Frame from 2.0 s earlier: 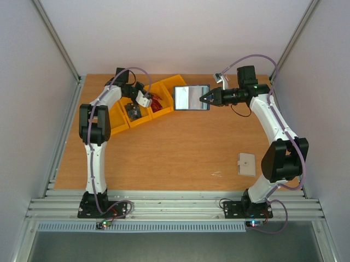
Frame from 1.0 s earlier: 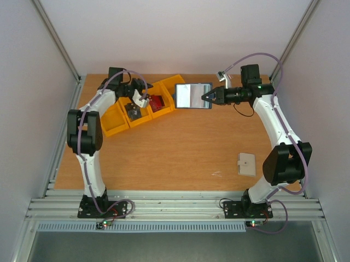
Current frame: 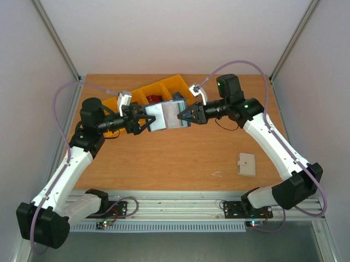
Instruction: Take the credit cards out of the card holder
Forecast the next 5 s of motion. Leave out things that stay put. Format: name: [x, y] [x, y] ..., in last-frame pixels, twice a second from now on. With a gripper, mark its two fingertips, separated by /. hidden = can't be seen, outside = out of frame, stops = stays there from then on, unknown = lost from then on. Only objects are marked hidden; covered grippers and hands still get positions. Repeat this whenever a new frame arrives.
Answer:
blue card holder: [167, 115] [162, 117] [162, 117] [160, 117] [158, 117] [157, 112] [156, 108] [160, 109] [159, 111] stops
red card with dark stripe: hidden hidden hidden [169, 117] [168, 117] [166, 113] [164, 109] [167, 110] stops
robot's left gripper: [148, 107]/[155, 118] [156, 117]/[156, 117] [155, 118]/[156, 118] [156, 118]/[156, 118] [154, 111]/[159, 123] [152, 107]/[161, 122] [147, 101]/[163, 115] [141, 102]/[155, 115] [155, 115]/[155, 115] stops
robot's right gripper: [178, 117]/[178, 116] [174, 121]/[175, 117] [178, 120]/[179, 114] [166, 120]/[168, 114] [162, 119]/[162, 118] [161, 117]/[161, 116] [159, 110]/[160, 109] [165, 114]/[165, 113] [166, 120]/[166, 114] [177, 114]/[178, 109] [176, 110]/[177, 107]

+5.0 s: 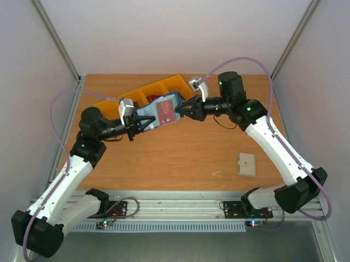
blue card holder: [160, 112] [159, 112] [159, 113] [159, 114] [159, 113] [159, 113] [168, 110] [166, 118] [165, 122] [159, 111] [159, 109]
red card with dark stripe: [166, 111] [166, 112] [166, 113] [167, 114] [166, 117] [157, 118] [161, 114] [156, 123] [155, 127] [152, 117] [152, 116]
teal card: hidden hidden hidden hidden hidden [168, 114] [176, 111] [174, 121] [174, 124] [166, 108] [165, 106]
robot's left gripper: [155, 117]/[155, 117] [155, 118]/[155, 118] [155, 119]/[155, 119] [155, 119]/[155, 120] [155, 118]/[155, 119] [151, 110]/[156, 119] [143, 107]/[156, 118] [149, 115]/[155, 125] [154, 124]/[155, 130] [151, 120]/[151, 120] [151, 119]/[151, 119]
robot's right gripper: [176, 110]/[177, 107] [173, 108]/[175, 101] [173, 108]/[176, 100] [176, 108]/[178, 101] [170, 117]/[172, 106] [163, 115]/[164, 114] [175, 111]/[176, 110] [170, 124]/[170, 123] [170, 127]/[170, 126] [182, 107]/[185, 100] [164, 116]/[164, 113]

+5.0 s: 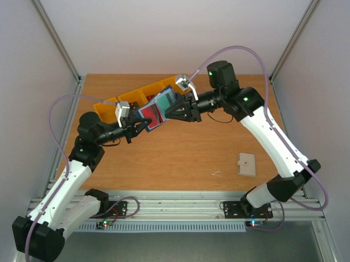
blue card holder: [159, 109] [160, 112] [160, 114] [161, 115] [162, 114] [134, 110] [117, 110] [113, 119] [112, 123] [112, 124] [122, 119]
red card with dark stripe: [151, 116] [152, 119] [153, 121] [156, 121] [161, 118] [170, 92] [165, 86] [157, 98] [154, 103] stops
teal card: [165, 106] [168, 109] [169, 112] [171, 112] [172, 113] hidden hidden hidden hidden hidden hidden
robot's left gripper: [150, 118]/[150, 119] [153, 122]/[153, 122] [153, 122]/[153, 123] [153, 122]/[153, 123] [153, 121]/[153, 121] [142, 112]/[142, 113] [112, 115]/[113, 115] [111, 126]/[111, 126] [111, 129]/[111, 129] stops
robot's right gripper: [166, 116]/[166, 112] [162, 118]/[162, 115] [161, 119]/[161, 119] [164, 118]/[164, 118] [169, 117]/[169, 117] [179, 101]/[179, 101] [166, 85]/[166, 85] [160, 96]/[160, 96] [161, 97]/[161, 97] [160, 98]/[162, 96] [150, 97]/[154, 94]

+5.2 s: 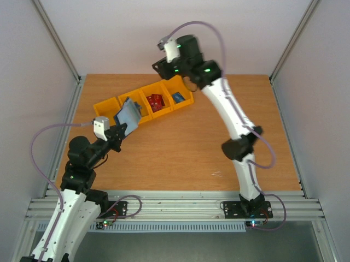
blue card holder: [128, 116] [144, 114] [156, 111] [162, 105] [166, 105] [154, 113] [149, 115] [147, 112] [147, 107] stops
teal card: hidden hidden [166, 113] [170, 106] [171, 106] [160, 115] [155, 117] [155, 114] [155, 109] stops
robot's left gripper: [125, 124]/[125, 124] [139, 120]/[140, 120] [143, 118]/[143, 118] [125, 98]/[134, 103] [137, 114]/[141, 118] [149, 122]/[151, 125] [150, 121]/[151, 124] [151, 120]/[151, 120] [150, 112]/[150, 112] [149, 114]/[149, 114] [148, 116]/[148, 116]
robot's right gripper: [154, 69]/[160, 60] [176, 107]/[174, 87] [174, 113]/[172, 105] [172, 104]/[172, 103] [176, 107]/[177, 106] [160, 116]/[160, 115] [159, 116]/[159, 115] [160, 113]/[159, 112] [161, 105]/[161, 103] [162, 113]/[160, 107] [164, 113]/[163, 112]

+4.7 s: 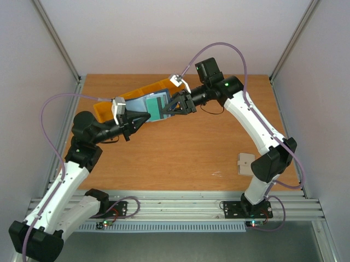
blue card holder: [147, 106] [148, 110] [150, 112] [150, 112] [152, 114] [161, 109] [179, 99] [181, 97] [181, 96] [187, 85] [189, 82]
teal card: [155, 109] [155, 112] [156, 114] [155, 116] [156, 117] [150, 114] [143, 115] [149, 135] [148, 133] [117, 116] [112, 111]
robot's left gripper: [149, 114]/[149, 114] [148, 117]/[148, 117] [149, 118]/[149, 119] [149, 120]/[149, 120] [149, 121]/[149, 121] [146, 121]/[146, 121] [142, 119]/[142, 119] [139, 133]/[139, 133] [140, 134]/[140, 134] [119, 119]/[119, 119] [101, 107]/[101, 107]
robot's right gripper: [163, 113]/[162, 110] [164, 114]/[164, 113] [164, 117]/[164, 116] [166, 119]/[166, 117] [168, 120]/[168, 119] [173, 118]/[173, 117] [184, 110]/[184, 109] [192, 104]/[192, 103] [192, 103]/[192, 102] [198, 94]/[198, 93] [200, 85]/[200, 84]

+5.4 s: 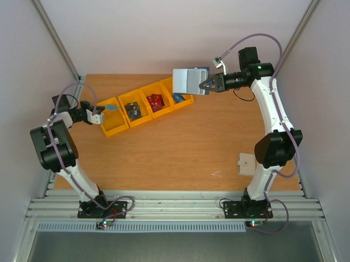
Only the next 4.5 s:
blue card holder: [191, 81] [192, 81] [192, 81] [190, 84] [175, 92] [159, 104] [152, 110] [151, 110] [151, 110] [149, 109]
teal card: [111, 108] [111, 109] [113, 115] [114, 120] [114, 120] hidden hidden hidden hidden hidden
robot's left gripper: [104, 107]/[104, 107] [105, 106]/[105, 107] [104, 103]/[104, 108] [108, 96]/[108, 106] [123, 96]/[132, 115] [136, 101]/[143, 111] [150, 111]/[150, 111] [148, 111]/[148, 111] stops
robot's right gripper: [200, 86]/[200, 86] [201, 87]/[202, 87] [201, 87]/[202, 87] [201, 88]/[201, 87] [188, 99]/[188, 98] [170, 112]/[169, 111] [165, 116]/[165, 111] [175, 111]/[174, 102] [166, 113]/[166, 103] [162, 115]/[162, 105]

